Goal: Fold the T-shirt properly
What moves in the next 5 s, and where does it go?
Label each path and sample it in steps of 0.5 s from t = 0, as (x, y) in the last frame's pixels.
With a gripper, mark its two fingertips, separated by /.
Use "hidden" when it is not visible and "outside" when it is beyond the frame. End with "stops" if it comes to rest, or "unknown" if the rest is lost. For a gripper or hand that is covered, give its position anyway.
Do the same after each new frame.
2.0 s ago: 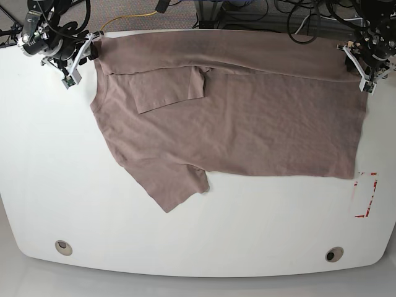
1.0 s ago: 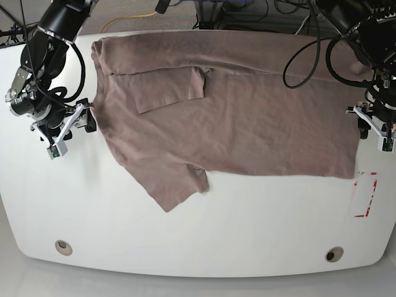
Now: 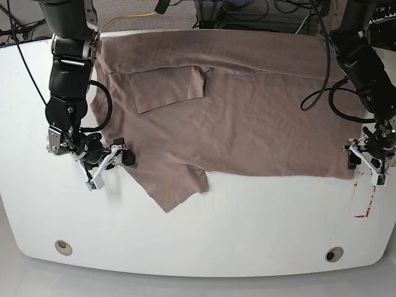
dusty pink T-shirt: (226, 106) (227, 106) (227, 106) (228, 107) (229, 112) (230, 112) (228, 97) (218, 90) (220, 87) stops
robot's left gripper: (371, 175)/(353, 174) (373, 176)/(355, 177) (366, 170)/(350, 174) (351, 175)/(338, 176) (345, 177)/(344, 177) (363, 169)/(362, 169) (365, 131)/(364, 131) (355, 96)/(354, 95) (367, 90)/(347, 85) (382, 83)/(365, 85) (375, 83)/(358, 85)
robot's right gripper: (132, 166)/(115, 169) (147, 164)/(138, 166) (145, 164)/(139, 164) (144, 165)/(139, 166) (136, 172)/(136, 172) (117, 174)/(116, 175) (109, 133)/(108, 134) (112, 101)/(111, 101) (113, 95)/(88, 103) (142, 98)/(129, 103) (121, 100)/(111, 103)

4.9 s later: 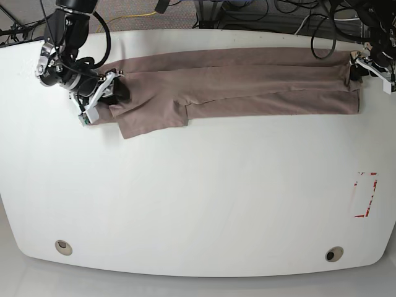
robot's left gripper: (375, 82)/(358, 85) (376, 84)/(360, 87) (373, 86)/(356, 88) (374, 86)/(357, 88) (375, 86)/(358, 88) (375, 86)/(358, 88) (376, 85)/(359, 87) (380, 97)/(364, 99) (375, 96)/(356, 99) (357, 97)/(342, 98) (354, 93)/(353, 93)
robot's right gripper: (130, 101)/(120, 105) (100, 111)/(89, 115) (131, 144)/(113, 148) (139, 138)/(124, 141) (132, 136)/(132, 136) (118, 118)/(118, 118) (100, 94)/(85, 96) (119, 89)/(97, 95) (138, 88)/(118, 92) (138, 91)/(119, 94) (130, 91)/(125, 91)

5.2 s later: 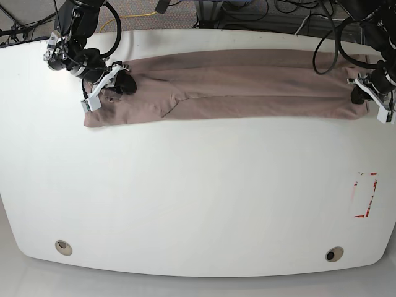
dusty pink T-shirt: (226, 87) (215, 90) (203, 94) (193, 97) (193, 97) (193, 97) (193, 97) (193, 97) (193, 96) (188, 94) (180, 96)
robot's left gripper: (358, 103)/(357, 103) (305, 108)/(304, 108) (267, 121)/(266, 120) (247, 127)/(246, 127) (244, 125)/(234, 120) (188, 128)/(180, 117) (272, 124)/(262, 116) (283, 107)/(282, 107) (282, 107)/(281, 106) (276, 105)/(275, 105) (258, 103)/(257, 102)
robot's right gripper: (131, 92)/(126, 92) (130, 92)/(125, 93) (130, 92)/(125, 93) (130, 93)/(125, 93) (130, 94)/(125, 94) (133, 96)/(129, 97) (128, 107)/(114, 110) (86, 108)/(72, 103) (113, 110)/(100, 106) (99, 107)/(97, 107) (109, 109)/(107, 110)

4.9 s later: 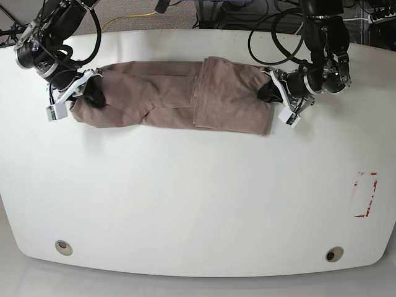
dusty pink T-shirt: (176, 95) (196, 99) (204, 101) (204, 101) (205, 101) (205, 101) (205, 101) (205, 101) (205, 101) (227, 110) (248, 119)
robot's left gripper: (264, 104)/(263, 103) (245, 104)/(244, 103) (245, 104)/(244, 103) (246, 105)/(241, 103) (269, 123)/(265, 121) (328, 136)/(323, 134) (329, 127)/(324, 125) (272, 122)/(267, 117) (219, 105)/(215, 99) (246, 122)/(242, 116) (274, 159)/(270, 153)
robot's right gripper: (100, 108)/(97, 108) (161, 113)/(159, 114) (204, 115)/(202, 117) (227, 107)/(207, 118) (215, 100)/(195, 116) (215, 76)/(196, 93) (245, 75)/(234, 91) (192, 119)/(177, 132) (171, 134)/(163, 139) (168, 120)/(160, 126) (212, 89)/(206, 97)

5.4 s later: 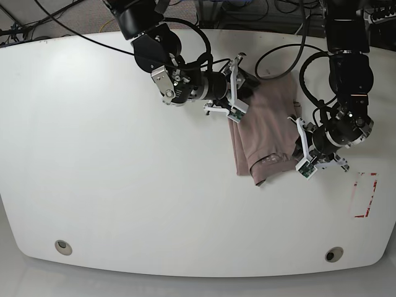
dusty pink T-shirt: (265, 126) (268, 127) (270, 129) (315, 121) (361, 114) (390, 109) (393, 107) stops
robot's left gripper: (300, 168)/(295, 163) (283, 155)/(272, 150) (277, 149)/(257, 146) (295, 138)/(277, 135) (370, 130)/(354, 124) outside (384, 155)/(368, 151) (340, 132)/(320, 128) (319, 55)/(301, 52) (299, 2)/outside outside
robot's right gripper: (256, 87)/(250, 95) (228, 111)/(221, 120) (197, 120)/(189, 128) (180, 122)/(172, 129) (178, 117)/(169, 123) (178, 117)/(169, 124) (152, 135)/(143, 142) (118, 112)/(108, 116) (112, 55)/(103, 58) outside outside

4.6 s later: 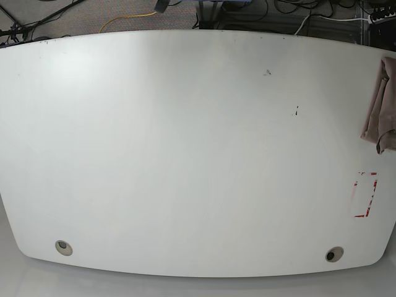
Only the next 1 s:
robot's left gripper: outside outside (279, 1)/(267, 1)
robot's right gripper: outside outside (149, 2)/(141, 2)

